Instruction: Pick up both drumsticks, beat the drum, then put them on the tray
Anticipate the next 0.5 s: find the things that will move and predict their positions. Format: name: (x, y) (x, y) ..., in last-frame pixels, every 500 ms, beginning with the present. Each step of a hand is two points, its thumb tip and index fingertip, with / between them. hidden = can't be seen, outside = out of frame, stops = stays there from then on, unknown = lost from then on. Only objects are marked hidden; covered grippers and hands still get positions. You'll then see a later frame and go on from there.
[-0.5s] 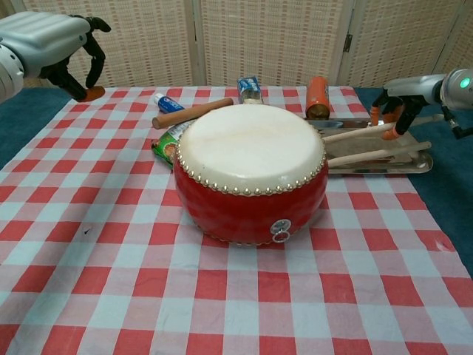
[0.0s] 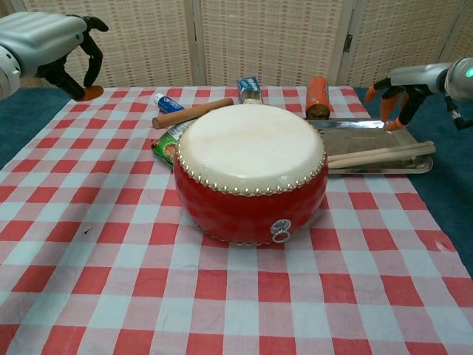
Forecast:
left robot hand: (101, 90)/(86, 86) (67, 89)/(50, 83)
right robot hand: (387, 128)/(367, 101) (441, 72)/(418, 40)

